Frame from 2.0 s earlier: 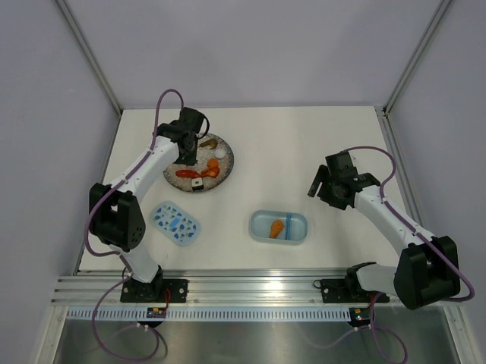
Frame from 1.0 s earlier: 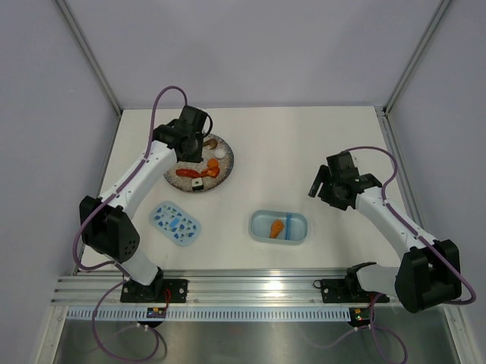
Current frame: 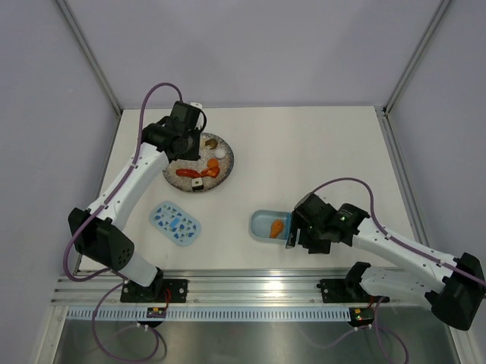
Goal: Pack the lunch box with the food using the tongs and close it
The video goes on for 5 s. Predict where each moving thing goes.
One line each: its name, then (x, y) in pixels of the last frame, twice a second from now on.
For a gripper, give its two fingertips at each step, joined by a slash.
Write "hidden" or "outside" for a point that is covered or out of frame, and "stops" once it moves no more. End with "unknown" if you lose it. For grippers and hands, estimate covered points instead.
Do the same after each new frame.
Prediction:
light blue lunch box: (279, 227) (278, 223) (277, 195) (277, 195) (265, 190) (251, 185) stops
pink-tipped tongs: hidden hidden hidden hidden hidden (194, 149) (226, 154) (233, 158) (237, 162) (239, 166) (239, 166)
round beige food piece: (200, 142) (200, 140) (200, 140) (200, 140) (200, 138) (212, 140) (246, 150) (251, 159) (252, 165) (253, 168) (255, 169)
orange fried drumstick: (276, 228) (276, 225) (276, 198) (276, 197) (266, 193) (254, 187) stops
robot's left gripper: (189, 155)/(194, 155) (188, 152)/(194, 153) (188, 152)/(194, 153) (188, 152)/(194, 153) (189, 150)/(194, 151) (198, 152)/(203, 152) (225, 158)/(230, 159) (234, 166)/(239, 167) (233, 168)/(239, 169) (233, 168)/(242, 170) (235, 163)/(238, 163)
robot's right gripper: (288, 245)/(308, 250) (284, 245)/(305, 248) (291, 191)/(312, 196) (315, 194)/(328, 203) (283, 193)/(298, 201) (269, 174)/(287, 179) (298, 180)/(315, 189) (300, 185)/(318, 194) stops

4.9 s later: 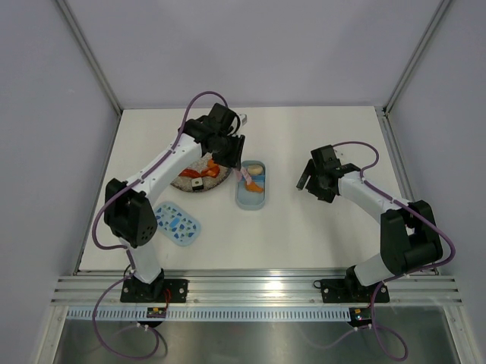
pink-tipped tongs: (238, 168) (241, 154) (246, 156) (248, 158) (249, 159) (246, 156) (228, 147) (210, 140) hidden hidden (151, 168)
robot's left gripper: (233, 166)/(240, 168) (238, 156)/(242, 156) (242, 156)/(246, 157) (244, 159)/(247, 160) (245, 160)/(249, 161) (241, 156)/(245, 157) (236, 152)/(240, 153) (185, 141)/(189, 140) (148, 148)/(152, 146) (145, 153)/(150, 151) (142, 169)/(150, 166)
robot's right gripper: (300, 188)/(318, 197) (300, 188)/(318, 197) (301, 188)/(318, 197) (301, 189)/(319, 198) (302, 191)/(319, 200) (302, 189)/(320, 198) (303, 190)/(321, 199) (305, 190)/(324, 198) (306, 190)/(325, 199) (306, 197)/(325, 205) (304, 198)/(322, 207)

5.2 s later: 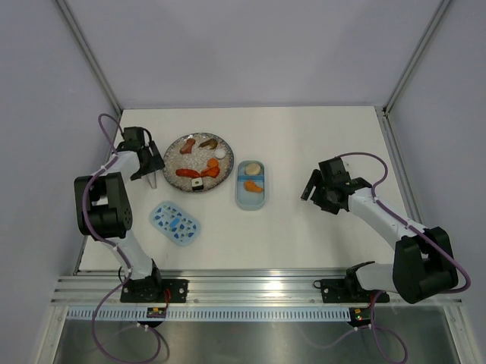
blue patterned lid: (175, 223) (175, 223) (175, 223) (175, 223) (175, 223) (178, 224) (198, 229) (209, 231) (209, 231) (211, 231) (212, 228)
robot's left gripper: (141, 176)/(159, 168) (135, 180)/(157, 167) (141, 215)/(159, 198) (158, 231)/(178, 213) (158, 217)/(178, 199) (151, 216)/(170, 200) (169, 221)/(188, 205) (176, 224)/(197, 211) (183, 244)/(194, 234) (195, 239)/(204, 229) (200, 228)/(208, 218)
robot's right gripper: (303, 198)/(322, 207) (302, 198)/(320, 207) (299, 200)/(317, 209) (298, 200)/(316, 209) (298, 202)/(316, 210) (299, 202)/(317, 210) (298, 202)/(316, 210) (265, 213)/(282, 212) (226, 219)/(237, 215) (217, 230)/(229, 227) (218, 238)/(228, 237)

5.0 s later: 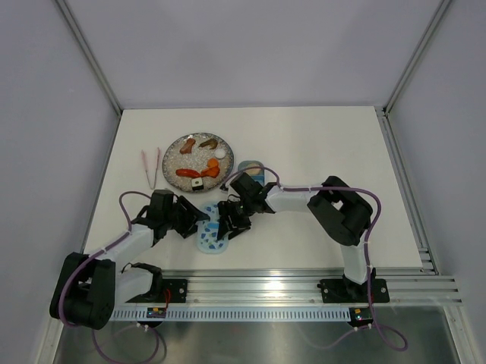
blue patterned lid: (213, 228) (214, 228) (218, 229) (219, 228) (219, 220) (228, 187) (251, 163) (254, 170) (253, 177) (251, 178) (248, 179)
robot's left gripper: (201, 228)/(208, 218) (203, 225)/(210, 217) (208, 228)/(211, 226) (211, 228)/(213, 226) (214, 224)/(215, 223) (222, 189)/(223, 188) (246, 159)/(246, 158) (249, 166)/(250, 165) (247, 174)/(248, 173) (242, 182)/(246, 177) (237, 185)/(246, 177)
robot's right gripper: (218, 238)/(228, 238) (218, 238)/(228, 238) (223, 240)/(233, 240) (225, 237)/(234, 236) (229, 224)/(239, 221) (298, 159)/(313, 160) (302, 174)/(317, 175) (299, 176)/(314, 178) (296, 179)/(312, 181) (294, 182)/(310, 184) (292, 183)/(307, 185)

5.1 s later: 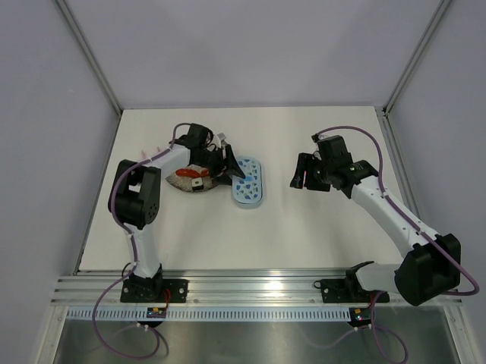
robot's left gripper: (235, 184)/(245, 177) (233, 179)/(244, 173) (238, 167)/(238, 167) (244, 170)/(244, 170) (247, 169)/(247, 169) (221, 166)/(222, 166) (229, 172)/(229, 172) (233, 174)/(233, 174) (232, 155)/(232, 155) (243, 171)/(243, 171) (243, 163)/(243, 163)

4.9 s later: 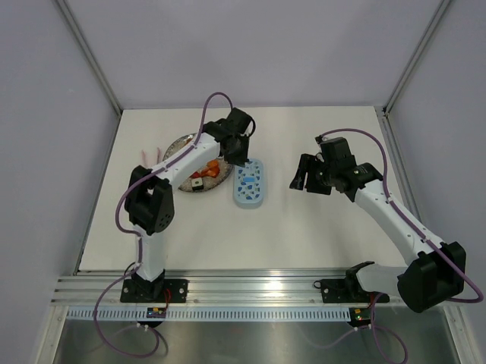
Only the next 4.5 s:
robot's left gripper: (243, 165)/(243, 165) (250, 183)/(250, 183) (253, 168)/(253, 168) (257, 174)/(257, 174) (252, 162)/(252, 162) (239, 168)/(239, 168) (235, 170)/(235, 170) (240, 169)/(240, 169) (242, 175)/(242, 175) (237, 174)/(237, 174)
robot's right gripper: (291, 186)/(307, 189) (291, 186)/(306, 189) (290, 186)/(306, 189) (290, 186)/(306, 189) (290, 187)/(306, 190) (283, 190)/(296, 192) (255, 194)/(255, 194) (248, 186)/(248, 186) (243, 193)/(243, 193) (254, 191)/(255, 191)

